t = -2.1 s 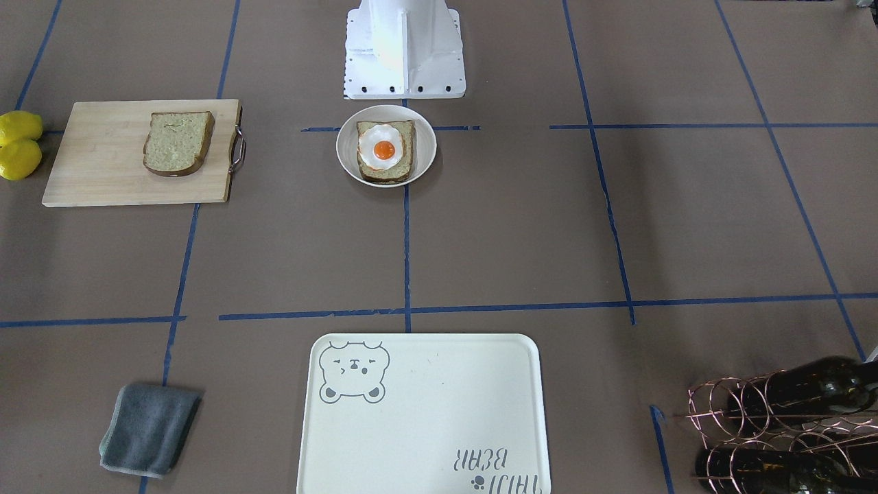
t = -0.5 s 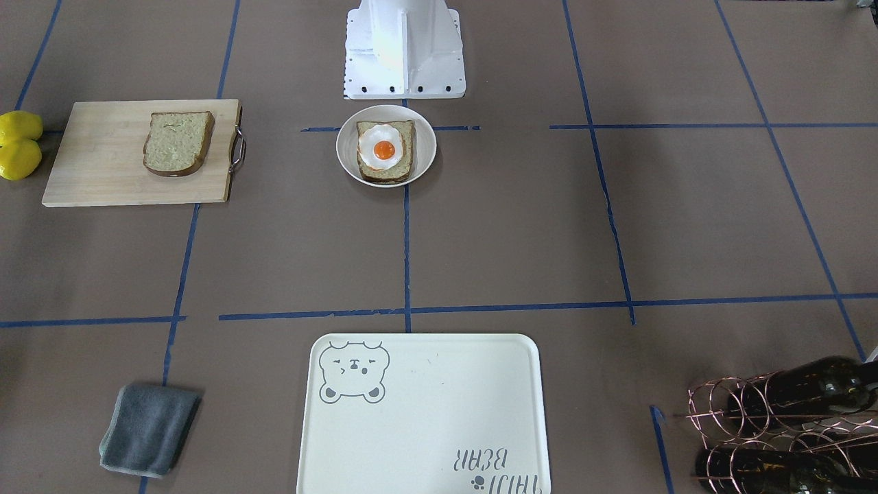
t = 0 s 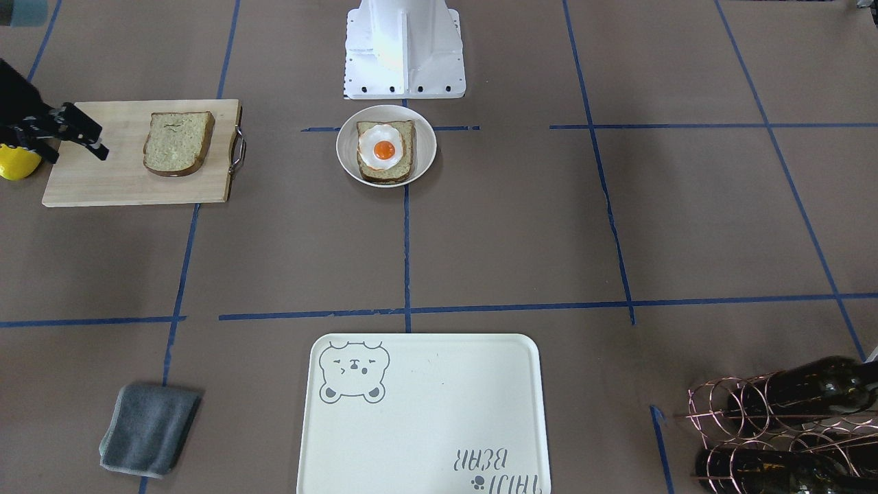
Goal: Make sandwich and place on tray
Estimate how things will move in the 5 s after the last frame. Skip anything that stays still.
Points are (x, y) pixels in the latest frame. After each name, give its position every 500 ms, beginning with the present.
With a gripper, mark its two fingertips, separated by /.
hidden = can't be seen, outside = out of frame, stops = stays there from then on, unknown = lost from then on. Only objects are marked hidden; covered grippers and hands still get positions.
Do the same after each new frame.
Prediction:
plain bread slice: (178, 143) (178, 143) (178, 143) (178, 143) (180, 142) (186, 141) (191, 140) (196, 132) (237, 126) (302, 122) (366, 119)
robot's right gripper: (108, 156)/(61, 159) (173, 145)/(131, 147) (164, 140)/(124, 144) (167, 142)/(130, 146) (173, 146)/(138, 149) (167, 149)/(149, 150) (161, 147)/(159, 147) (164, 134)/(162, 135) (194, 124)/(193, 125) (271, 127)/(269, 128) (345, 124)/(344, 125)

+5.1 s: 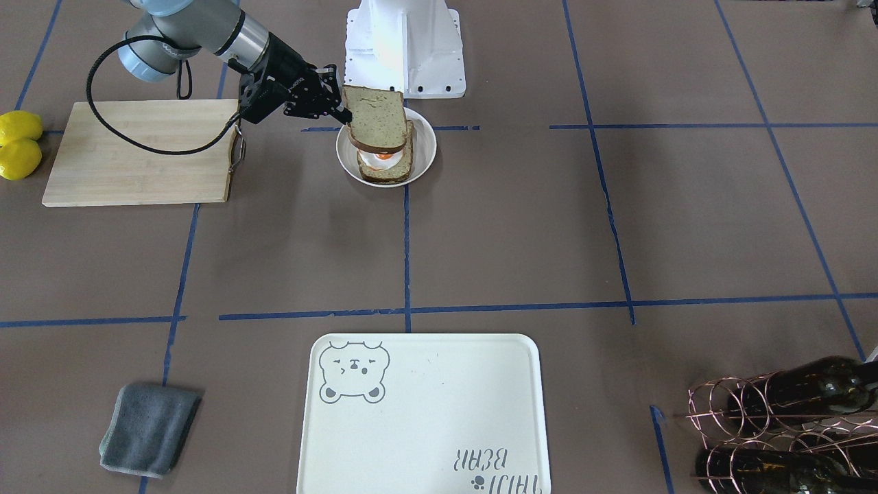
plain bread slice: (376, 118) (380, 124) (385, 130) stops
robot's left gripper: outside outside outside outside (871, 225)/(819, 214) (678, 209)/(644, 195) (567, 199)/(533, 186) (499, 183)/(460, 174) (464, 160)/(433, 153) (447, 145)/(426, 139) (440, 142)/(423, 138)
robot's right gripper: (351, 123)/(349, 124) (360, 126)/(359, 127) (365, 132)/(361, 133) (367, 127)/(336, 142) (298, 156)/(261, 168) (219, 186)/(178, 192) (162, 207)/(112, 210) (151, 209)/(99, 211) stops

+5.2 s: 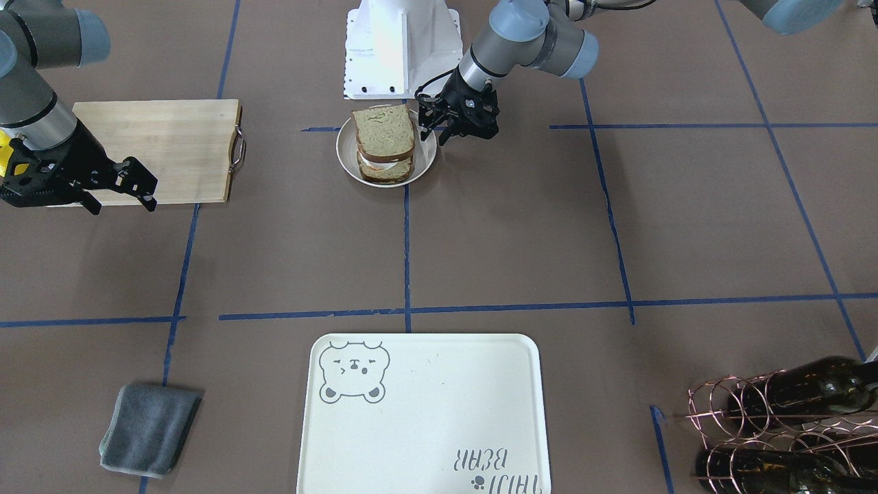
plain bread slice: (384, 133) (384, 133) (382, 133) (381, 133) (381, 137) (382, 142) (382, 148) (388, 183) (395, 222) (398, 248) (401, 289)
white round plate: (386, 145) (386, 145) (384, 145) (383, 145) (383, 150) (384, 157) (385, 164) (392, 201) (401, 240) (406, 263) (409, 302)
bread slice with fried egg: (384, 151) (384, 151) (383, 152) (382, 152) (382, 157) (383, 164) (384, 171) (391, 208) (400, 248) (407, 272) (411, 311)
robot's left gripper: (438, 144)/(421, 140) (437, 146)/(422, 142) (436, 147)/(423, 143) (431, 148)/(422, 146) (426, 146)/(424, 146) (424, 143)/(423, 143) (430, 157)/(429, 157) (447, 194)/(445, 194) (452, 226)/(451, 226) (450, 230)/(448, 230) (439, 253)/(438, 254)

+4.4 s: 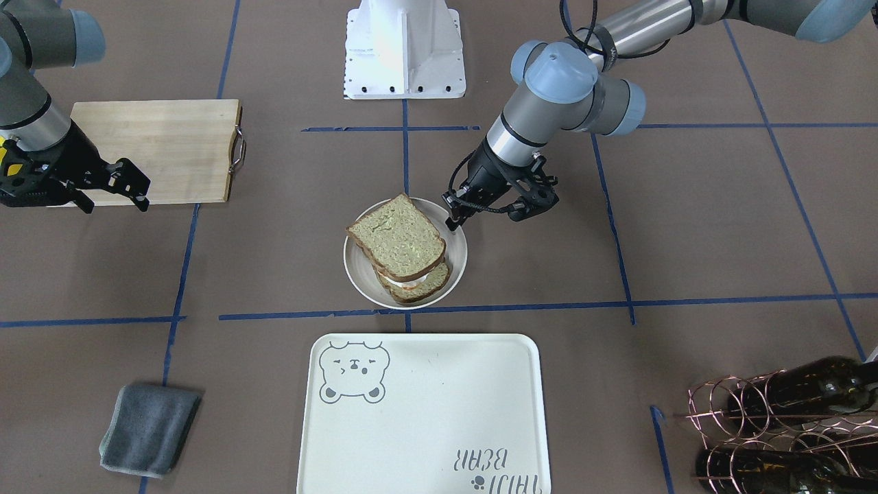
plain bread slice: (398, 239) (400, 280) (403, 321) (413, 365) (424, 389) (433, 405) (438, 411) stops
white round plate: (405, 254) (408, 293) (412, 333) (423, 376) (432, 400) (440, 418) (443, 423) stops
bread slice with fried egg: (406, 263) (410, 302) (414, 341) (425, 384) (435, 408) (444, 425) stops
robot's left gripper: (451, 228)/(449, 229) (439, 246)/(438, 247) (446, 287)/(445, 288) (457, 329)/(456, 331) (465, 351)/(464, 353) (474, 367)/(473, 368) (475, 370)/(474, 372) (477, 362)/(466, 376) (486, 338)/(462, 359) (520, 283)/(484, 299) (624, 261)/(577, 264)
robot's right gripper: (145, 208)/(93, 210) (145, 208)/(93, 209) (144, 208)/(93, 209) (142, 206)/(91, 208) (121, 205)/(70, 207) (118, 207)/(67, 209) (118, 207)/(67, 209) (119, 207)/(67, 209) (116, 207)/(65, 209) (93, 207)/(40, 208) (22, 191)/outside

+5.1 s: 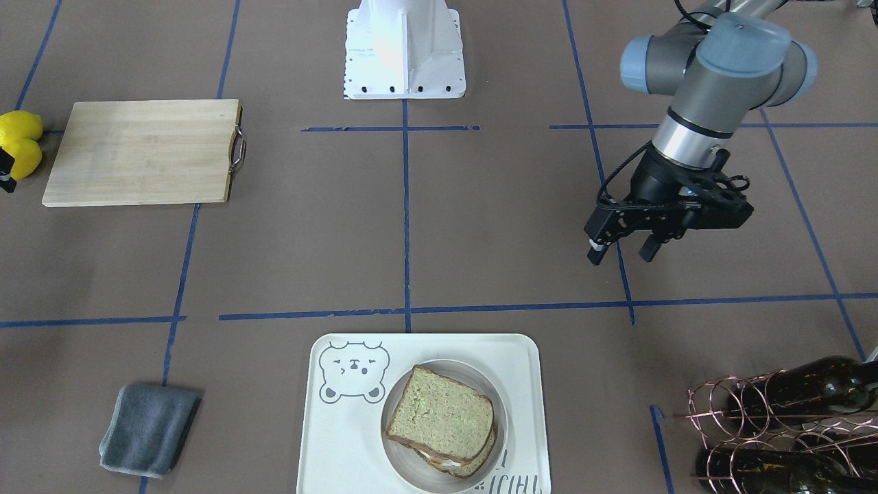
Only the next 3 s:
robot's left gripper: (642, 261)/(594, 263) (785, 270)/(723, 267) outside/(836, 251) outside outside stops
robot's right gripper: (10, 188)/outside outside outside outside outside outside outside

